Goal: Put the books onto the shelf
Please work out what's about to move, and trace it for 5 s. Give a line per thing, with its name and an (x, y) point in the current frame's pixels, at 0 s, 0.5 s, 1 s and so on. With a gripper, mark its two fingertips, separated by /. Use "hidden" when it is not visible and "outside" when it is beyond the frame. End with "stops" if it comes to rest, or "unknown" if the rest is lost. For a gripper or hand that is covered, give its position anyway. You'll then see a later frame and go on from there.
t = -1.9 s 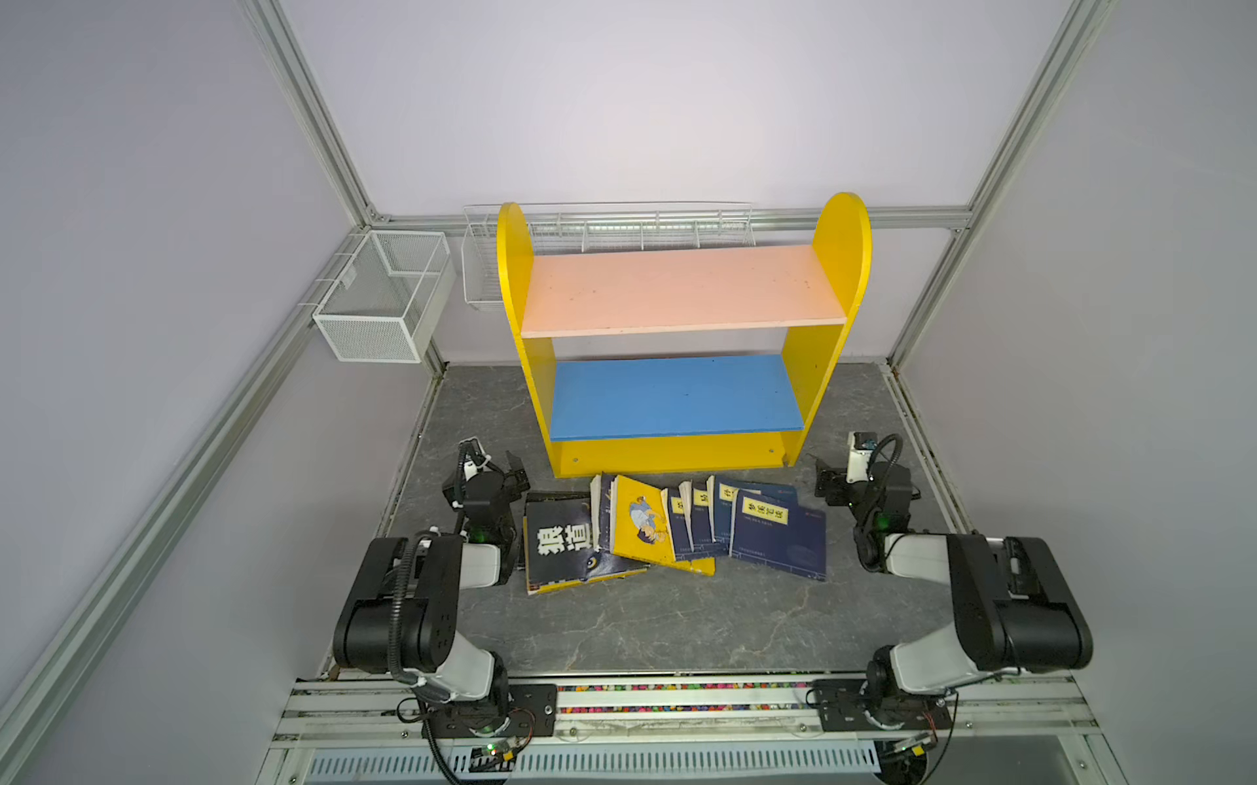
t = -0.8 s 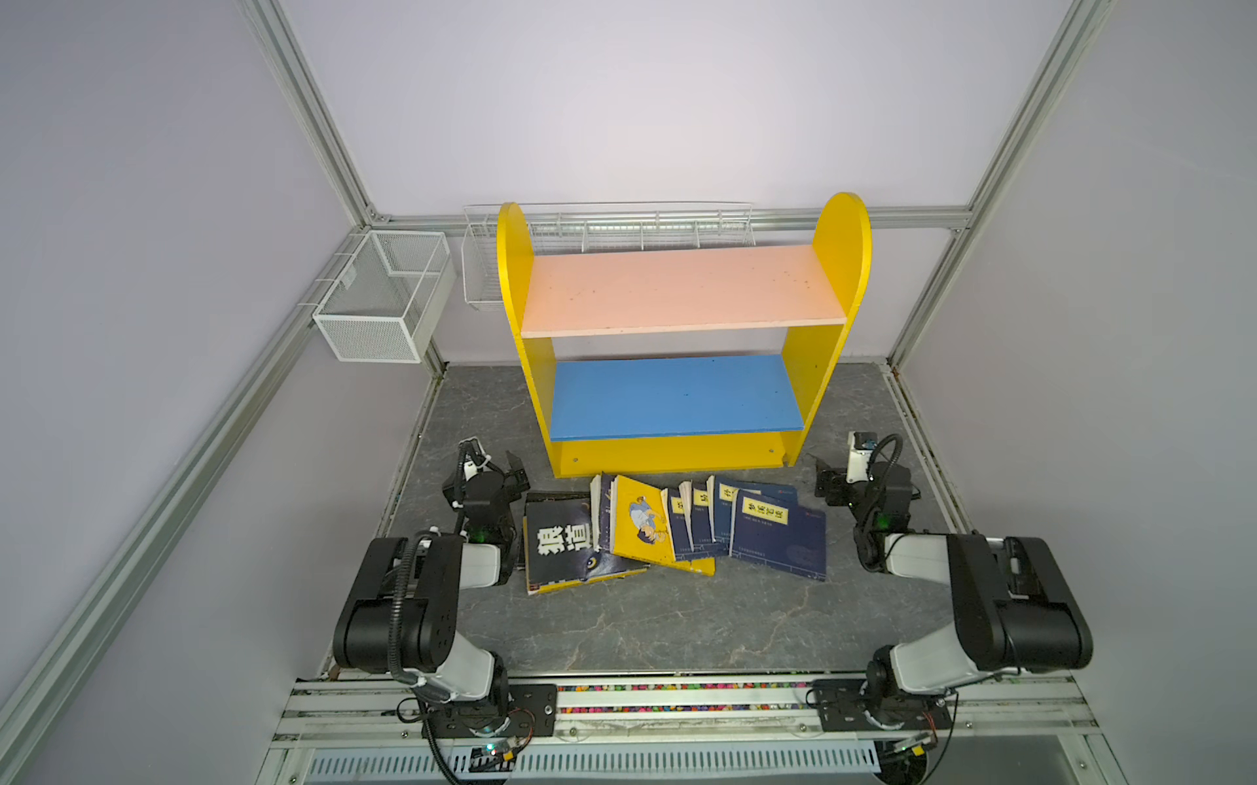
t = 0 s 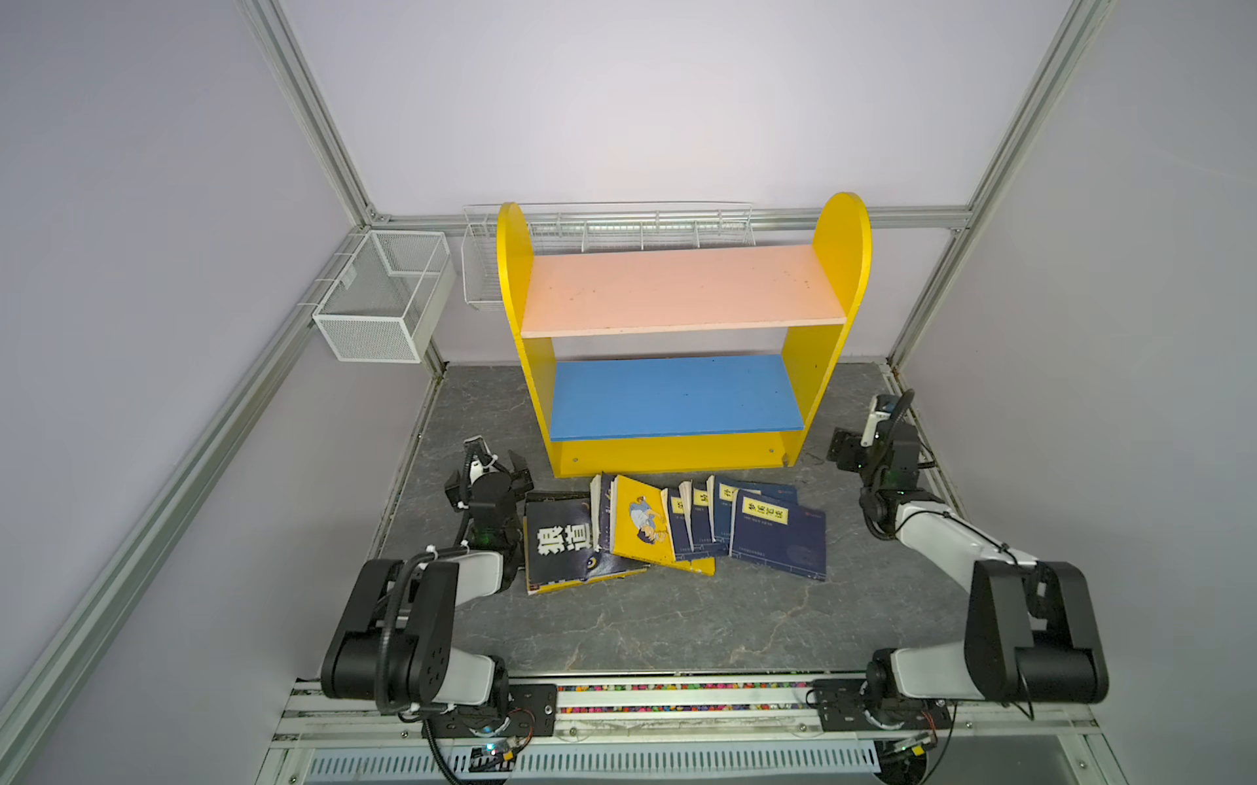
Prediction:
navy book with yellow label: (780, 536) (780, 536) (780, 536) (772, 531) (750, 510) (738, 486) (741, 483) (745, 484) (748, 488) (759, 492) (759, 486)
blue book with yellow label: (754, 516) (754, 516) (754, 516) (752, 515) (743, 506) (734, 491) (736, 489) (740, 489) (742, 490) (753, 494) (755, 490)
robot's left gripper: (458, 470)/(509, 454) (462, 479)/(514, 451) (581, 494)/(639, 495) (667, 509)/(715, 536) (626, 497)/(675, 504) (628, 492)/(675, 498) (670, 456)/(715, 466) (697, 460)/(740, 475) (709, 468)/(749, 487) (747, 491)/(780, 515) (696, 459)/(736, 471)
robot's right gripper: (840, 429)/(883, 438) (830, 507)/(854, 544) (813, 528)/(840, 566) (790, 517)/(818, 551) (735, 517)/(773, 536) (737, 508)/(778, 524) (757, 509)/(796, 532) (766, 511)/(805, 535) (766, 509)/(804, 534) (786, 512)/(820, 544) (794, 505)/(821, 531)

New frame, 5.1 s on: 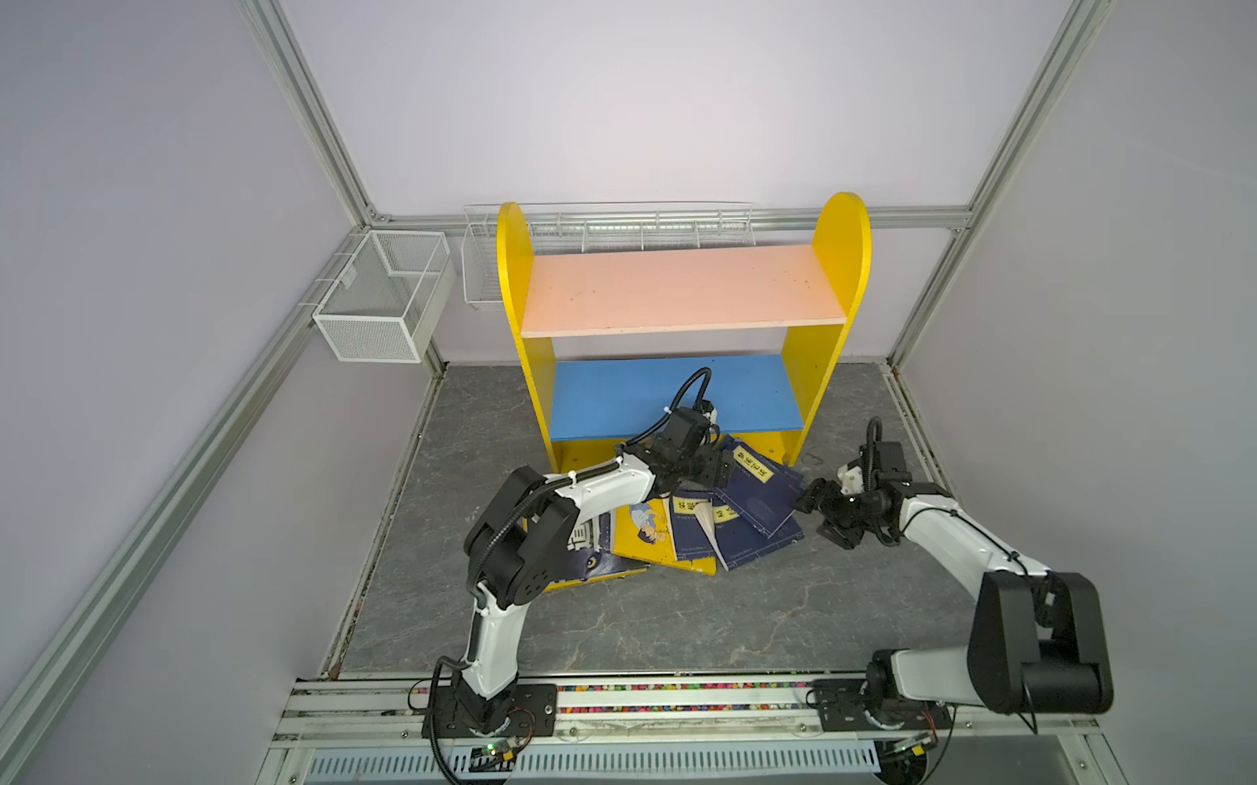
navy book with yellow label: (758, 485) (758, 485) (763, 485) (767, 477) (754, 456) (675, 420) (628, 407) (601, 406) stops
robot's left gripper: (696, 454)/(735, 465) (709, 467)/(739, 478) (714, 482)/(738, 493) (715, 482)/(750, 497) (617, 450)/(666, 437) (489, 545)/(526, 504) (473, 559)/(509, 516) (471, 560)/(509, 517) (477, 555)/(517, 514) (532, 513)/(581, 491) (676, 462)/(724, 471)
robot's right gripper: (791, 505)/(817, 529) (768, 514)/(785, 532) (776, 517)/(784, 529) (789, 503)/(791, 506) (789, 472)/(790, 474) (695, 432)/(697, 433) (653, 414)/(655, 415) (633, 418)/(635, 420) (633, 408)/(653, 416) (727, 464)/(752, 475) (790, 504)/(807, 525)

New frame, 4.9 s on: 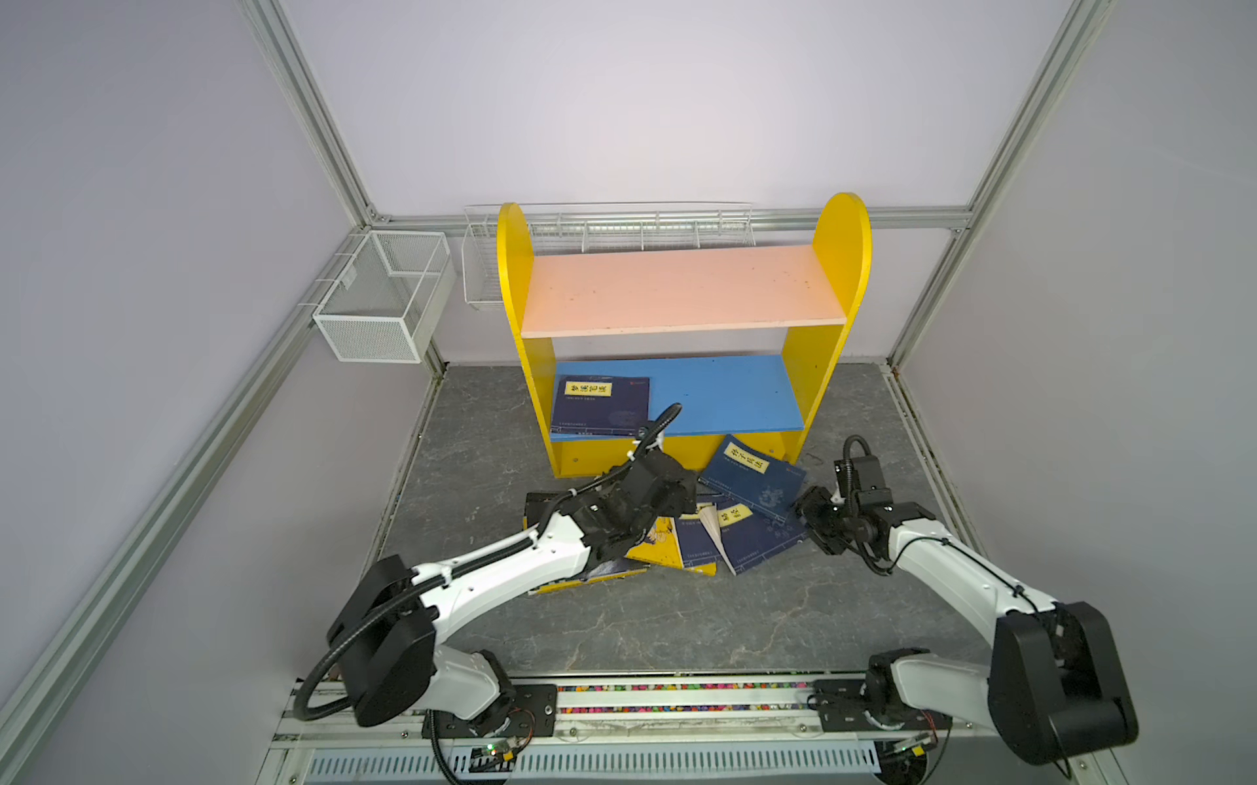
blue book with yellow label: (750, 479) (756, 482) (758, 483) (761, 480) (762, 480) (772, 472) (768, 455) (701, 413) (638, 384) (613, 391) (600, 398)
robot's left gripper: (642, 470)/(693, 474) (707, 466)/(749, 479) (703, 483)/(738, 496) (706, 485)/(740, 498) (715, 488)/(749, 500) (715, 484)/(754, 499) (662, 447)/(714, 453) (520, 513)/(563, 479) (477, 564)/(509, 516) stops
robot's right gripper: (788, 507)/(807, 530) (782, 501)/(794, 518) (775, 506)/(781, 518) (780, 496)/(784, 506) (783, 498)/(785, 504) (787, 495)/(789, 498) (809, 485)/(811, 487) (756, 429)/(757, 430) (674, 400)/(676, 402) (637, 409)/(639, 411) (637, 414)/(642, 418)

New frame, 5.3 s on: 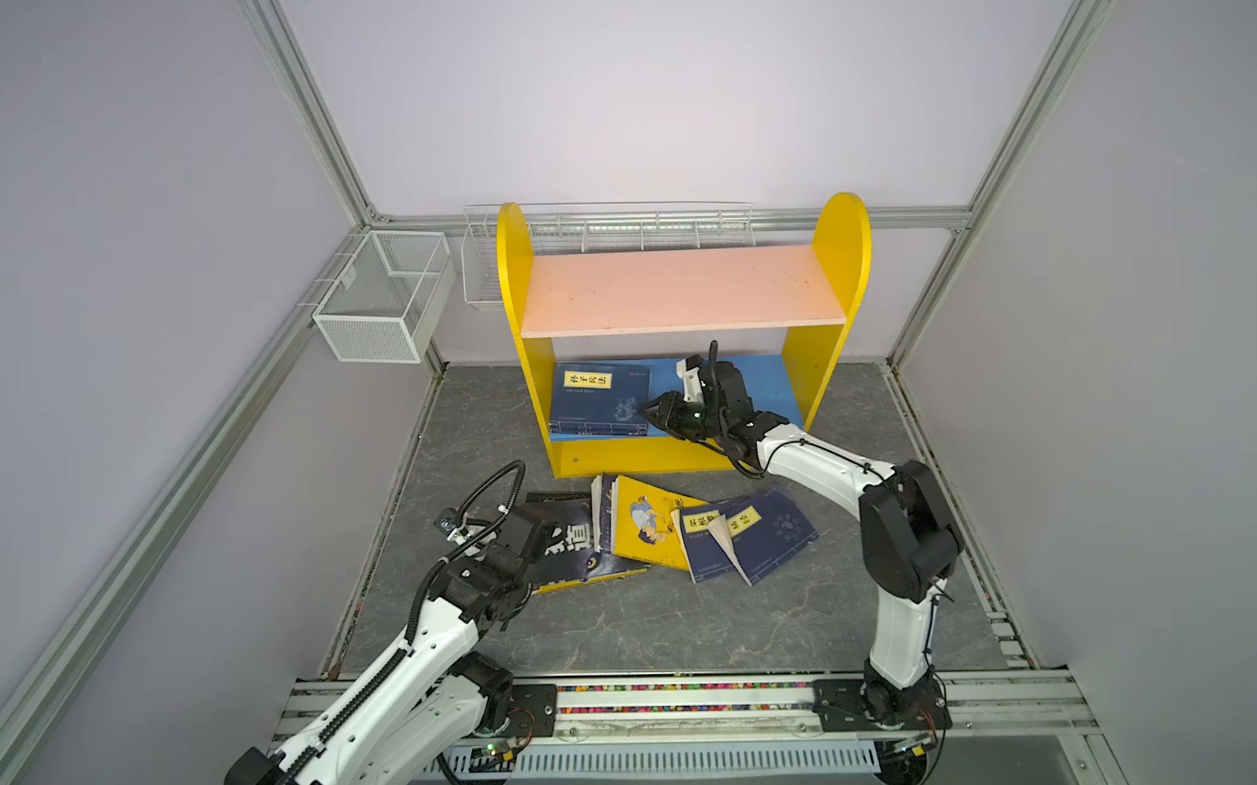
navy book with yellow label: (766, 536) (766, 536) (766, 536) (765, 535) (762, 534) (762, 523) (759, 512) (746, 469) (732, 418) (720, 383) (705, 391)
robot's left gripper: (485, 562)/(520, 518) (500, 545)/(538, 506) (566, 490)/(618, 475) (703, 477)/(749, 499) (718, 507)/(743, 524) (716, 515)/(736, 529) (714, 509)/(738, 524) (677, 444)/(726, 453) (658, 451)/(699, 444) (678, 445)/(711, 438) (689, 426)/(692, 424)
robot's right gripper: (640, 409)/(649, 414) (693, 426)/(706, 435) (795, 520)/(812, 548) (787, 542)/(800, 573) (774, 531)/(782, 557) (776, 520)/(780, 535) (769, 517)/(770, 520) (777, 456)/(778, 459) (746, 429)/(747, 432) (730, 398)/(730, 400) (715, 407)/(716, 409)

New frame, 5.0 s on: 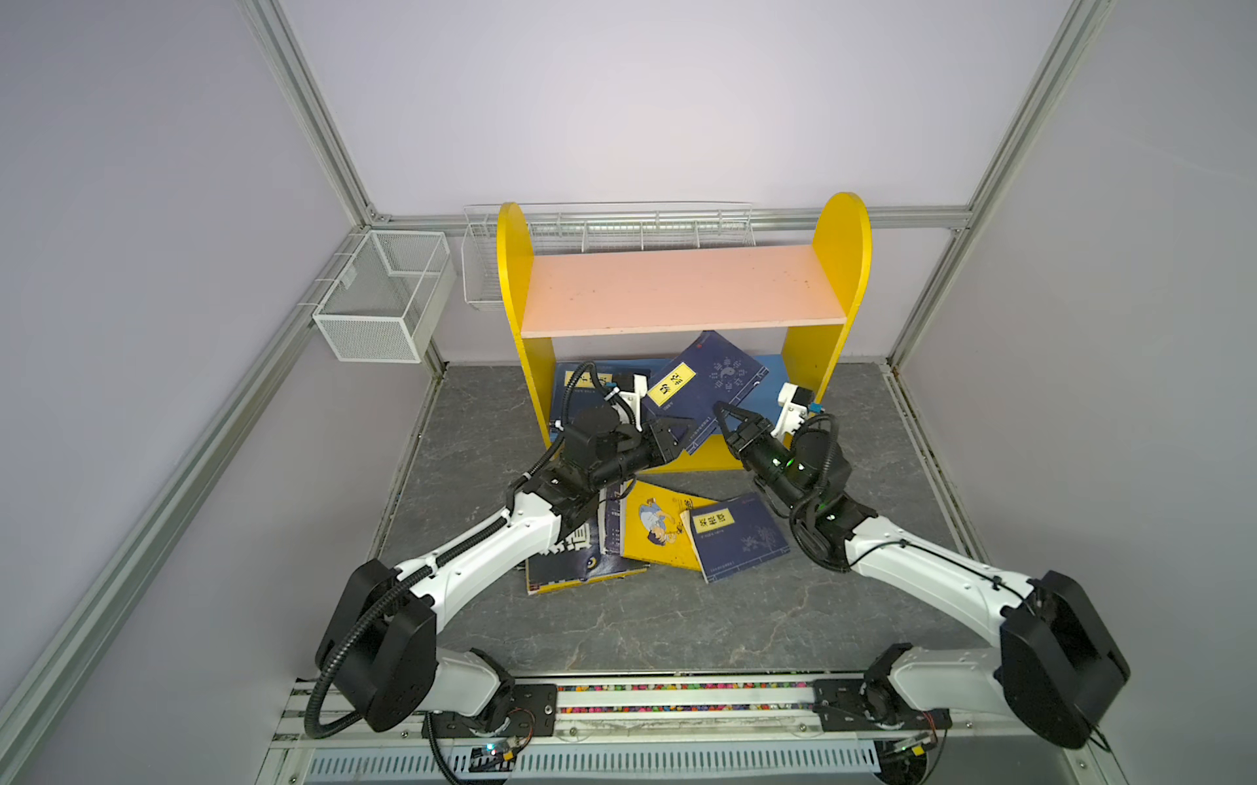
navy book with yellow label: (705, 391) (691, 420) (683, 445) (686, 451) (689, 426) (661, 414) (631, 405) (601, 397) stops
robot's left gripper: (688, 427)/(695, 425) (656, 439)/(658, 439) (656, 480)/(658, 481) (653, 485)/(656, 486) (588, 448)/(631, 446) (466, 528)/(506, 488) (459, 553)/(496, 509) (460, 555)/(498, 511) stops
robot's right gripper: (715, 405)/(716, 407) (738, 406)/(757, 416) (730, 438)/(740, 440) (728, 453)/(729, 453) (733, 430)/(734, 431) (691, 393)/(693, 394) (651, 390)/(654, 392) (636, 399)/(638, 401) (634, 400)/(636, 402) (626, 390)/(641, 398) (635, 401)/(658, 408)

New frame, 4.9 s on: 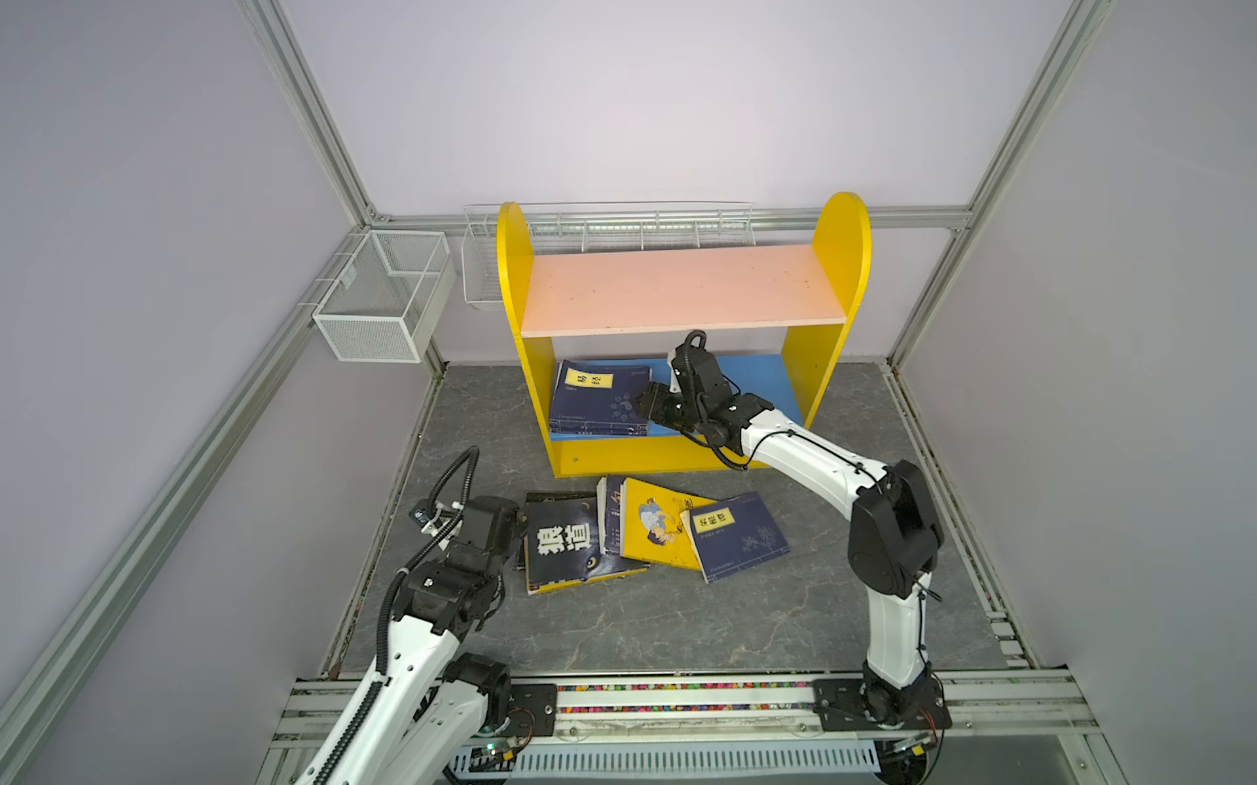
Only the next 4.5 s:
navy book with yellow label: (736, 536) (736, 536) (736, 536) (732, 536) (680, 522) (665, 520) (664, 518) (661, 515) (656, 512) (657, 503)
yellow illustrated book: (670, 528) (670, 528) (670, 528) (670, 528) (652, 523) (645, 522) (644, 522) stops
dark purple book: (646, 520) (646, 520) (646, 520) (646, 520) (627, 518) (618, 518) (617, 518) (613, 519) stops
black book with white characters: (583, 538) (583, 538) (583, 538) (583, 538) (561, 542) (550, 545) (548, 546) (545, 547) stops
robot's left gripper: (465, 560)/(503, 517) (502, 525)/(543, 490) (602, 489)/(652, 487) (657, 523)/(703, 536) (632, 509)/(674, 510) (615, 510)/(625, 509) (618, 510)/(623, 510) (615, 510)/(620, 509) (608, 511)/(614, 511) (576, 513)/(607, 506)
robot's right gripper: (633, 399)/(656, 407) (714, 433)/(737, 446) (767, 522)/(789, 538) (757, 525)/(779, 535) (706, 514)/(724, 519) (695, 510)/(711, 517) (697, 518)/(711, 525) (699, 508)/(704, 512) (687, 506)/(690, 509) (691, 502)/(693, 503)

